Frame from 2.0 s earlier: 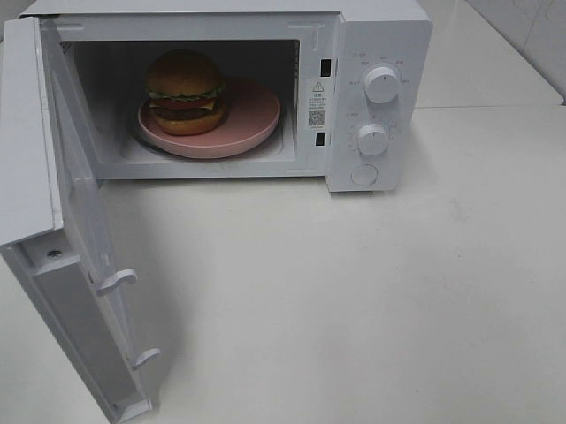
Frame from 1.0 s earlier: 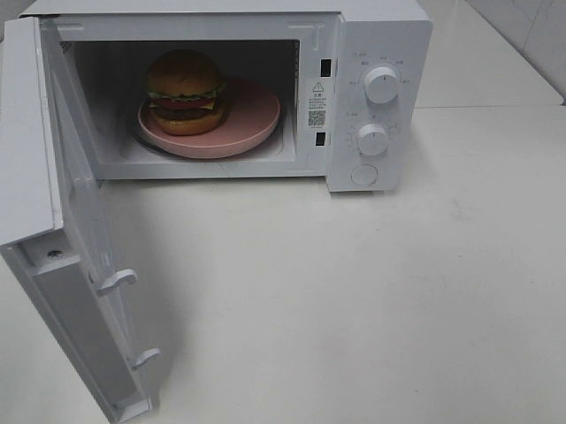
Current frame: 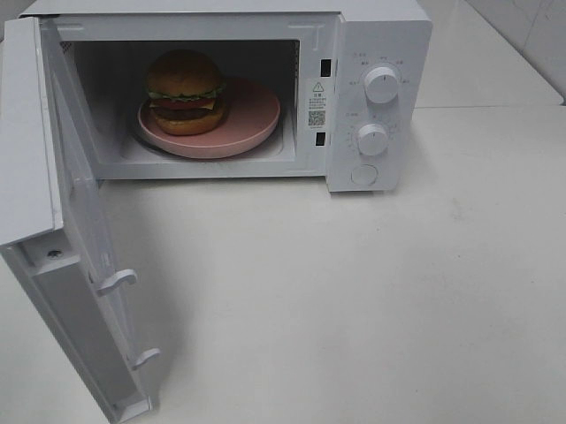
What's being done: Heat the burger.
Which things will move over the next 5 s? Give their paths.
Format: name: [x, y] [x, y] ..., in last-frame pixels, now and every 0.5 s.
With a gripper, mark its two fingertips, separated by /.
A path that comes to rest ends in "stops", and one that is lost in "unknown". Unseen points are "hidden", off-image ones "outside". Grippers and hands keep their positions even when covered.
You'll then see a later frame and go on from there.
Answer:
white microwave door: [65, 221] [65, 221] [65, 221] [65, 221] [65, 221] [65, 221] [93, 206] [120, 192] [154, 167] [172, 145] [181, 132]
left gripper: outside outside outside outside outside outside outside [79, 183]/[82, 191] [116, 167]/[119, 175] [156, 149]/[160, 156] [193, 133]/[197, 140]

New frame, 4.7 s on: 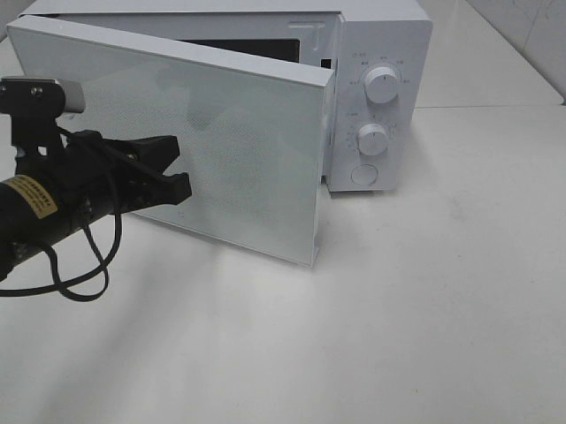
white microwave door: [180, 136] [181, 129] [183, 121] [184, 116] [184, 113] [184, 111] stops
left gripper: [172, 141]/[177, 148] [206, 128]/[211, 134] [240, 115]/[245, 121] [268, 105]/[273, 110] [287, 99]/[292, 104] [305, 93]/[310, 98] [316, 86]/[322, 91] [326, 79]/[331, 84] [335, 72]/[341, 77] [336, 128]/[343, 133] [325, 157]/[333, 163]

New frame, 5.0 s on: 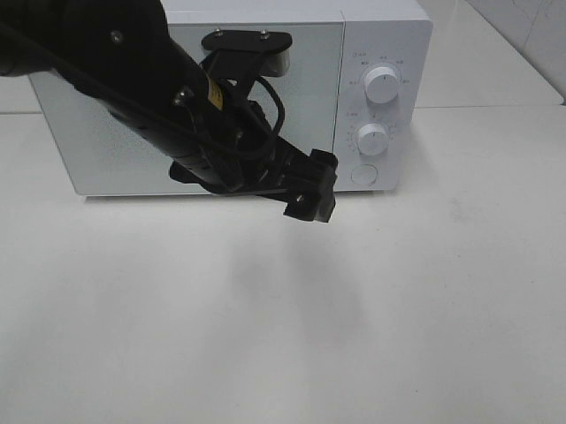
left gripper: [325, 157]/[333, 163] [232, 155]/[240, 157] [140, 153]/[147, 151] [71, 167]/[78, 163] outside outside outside outside outside outside outside

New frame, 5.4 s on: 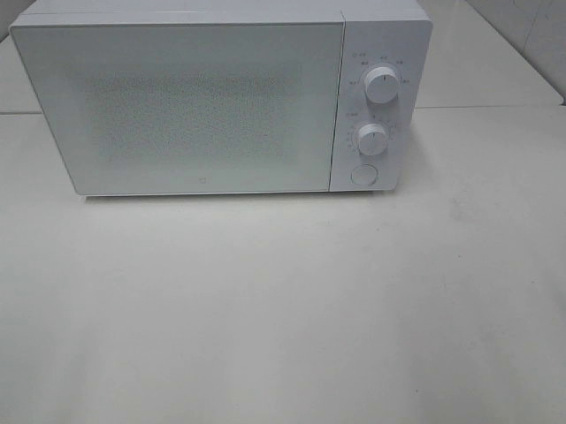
right gripper: outside [549, 119]/[555, 108] [492, 144]/[497, 134] [452, 163]/[459, 157] [415, 169]/[433, 166] [383, 155]/[424, 153] [351, 142]/[414, 141] [338, 137]/[409, 137] [339, 138]/[406, 138] [344, 138]/[401, 138] [352, 137]/[394, 139]

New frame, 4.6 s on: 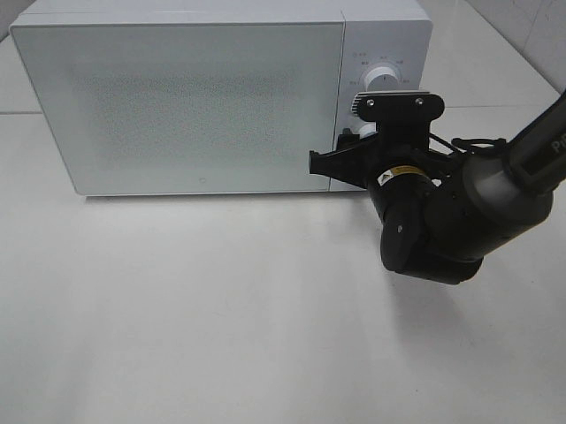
right gripper: [346, 138]/[399, 138] [354, 136]/[392, 139] [360, 130]/[386, 148] [370, 124]/[376, 155] [373, 124]/[370, 158] [375, 125]/[365, 161] [371, 125]/[366, 170] [368, 125]/[366, 178] [367, 142]/[369, 188] [370, 179]/[374, 199] [372, 215]/[379, 210]

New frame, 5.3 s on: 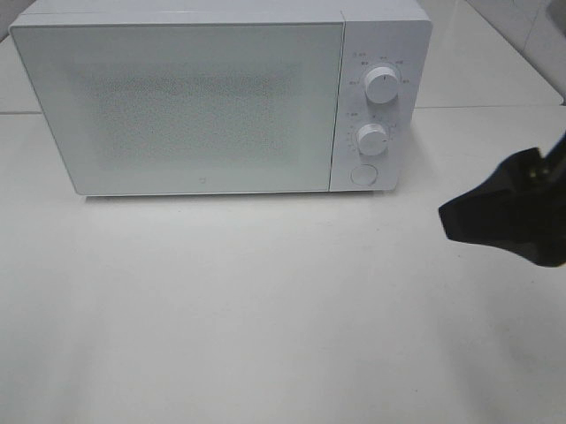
right gripper: [443, 224]/[447, 213] outside outside outside outside outside outside outside outside [482, 121]/[486, 111] [463, 132]/[469, 123]

